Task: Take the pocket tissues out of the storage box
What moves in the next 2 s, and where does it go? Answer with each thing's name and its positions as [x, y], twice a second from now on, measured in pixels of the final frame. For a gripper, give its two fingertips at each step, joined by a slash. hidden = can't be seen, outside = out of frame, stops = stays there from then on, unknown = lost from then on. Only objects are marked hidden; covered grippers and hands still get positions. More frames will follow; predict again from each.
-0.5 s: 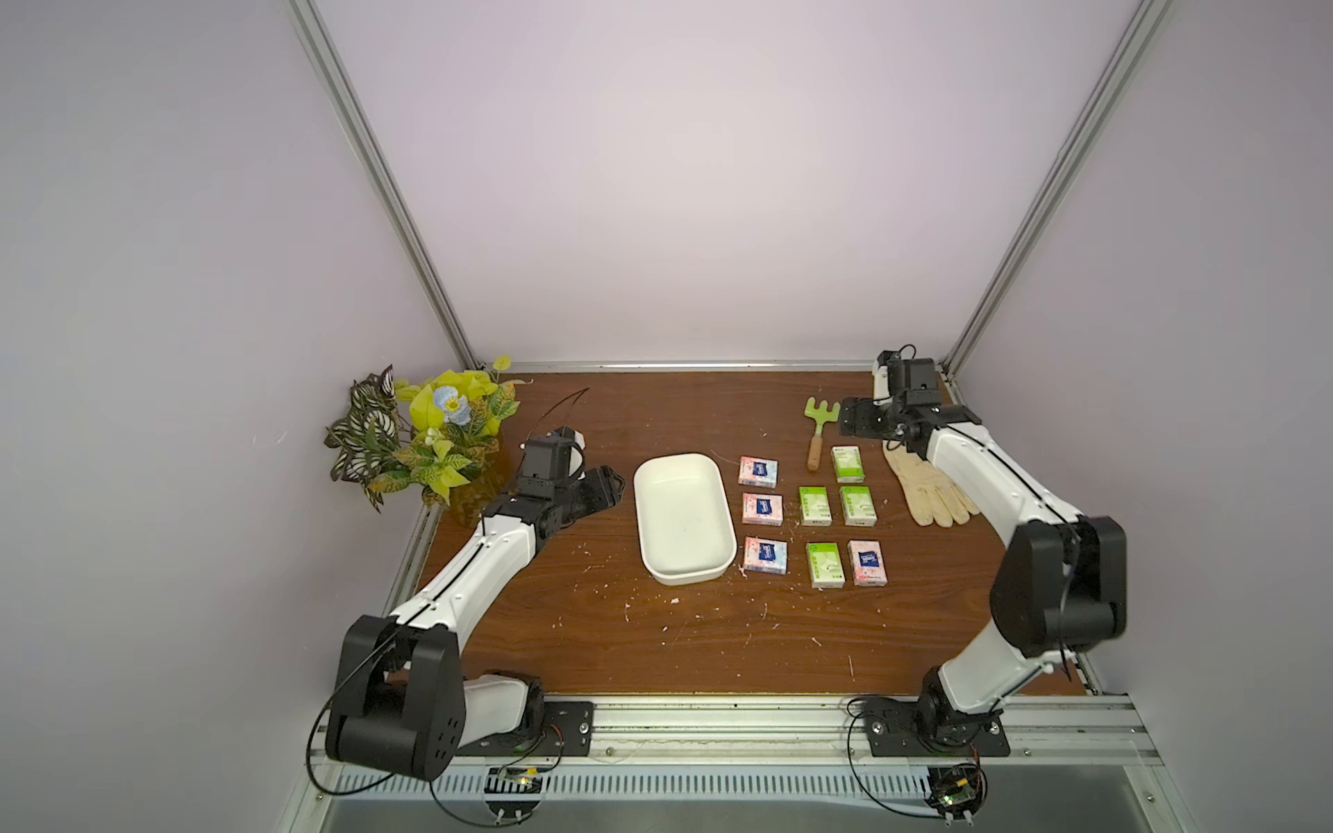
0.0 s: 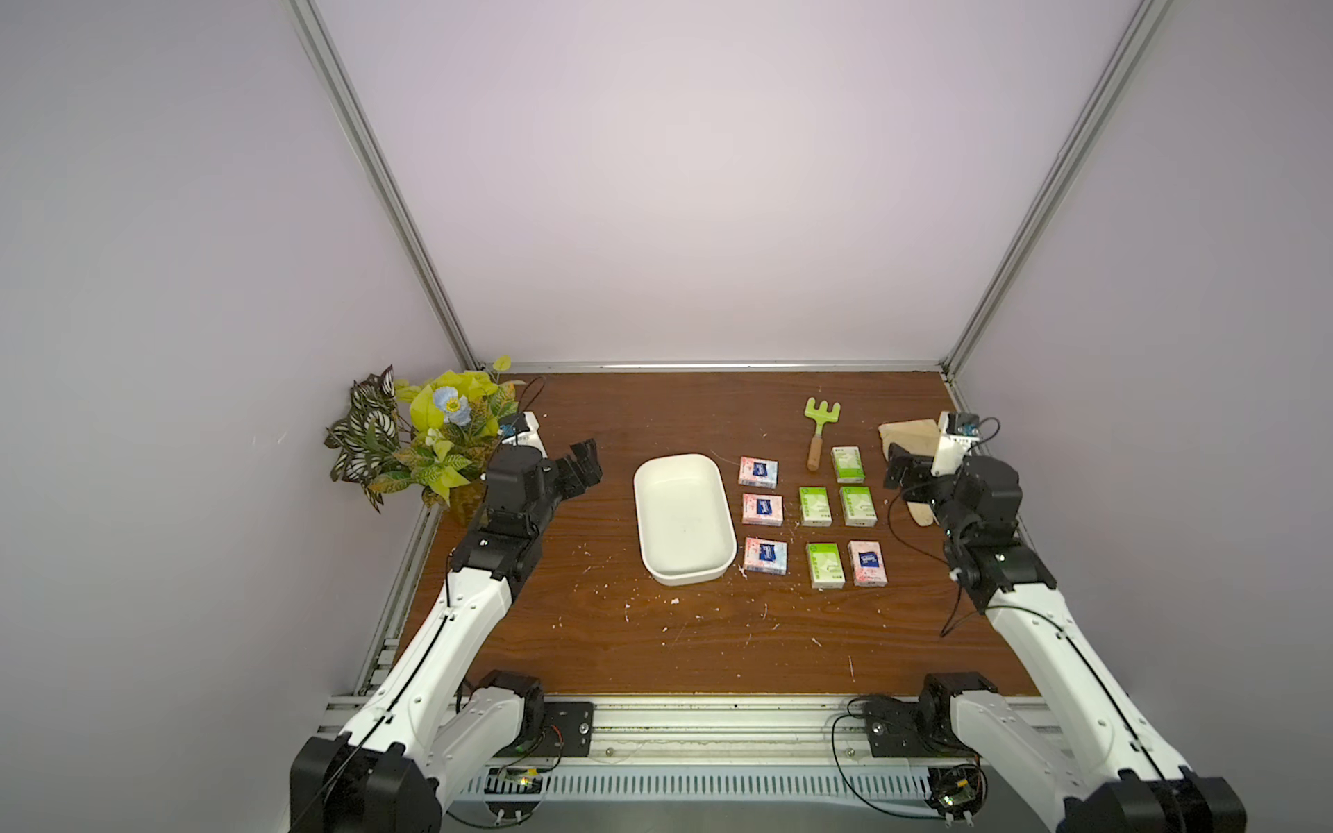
robot's left gripper: [546, 458]/[590, 440] [492, 499]/[541, 475] [486, 494]/[537, 473] [510, 496]/[561, 486] [508, 487]/[558, 477]
robot's right gripper: [892, 444]/[949, 450] [889, 497]/[942, 507] [873, 492]/[924, 496] stops

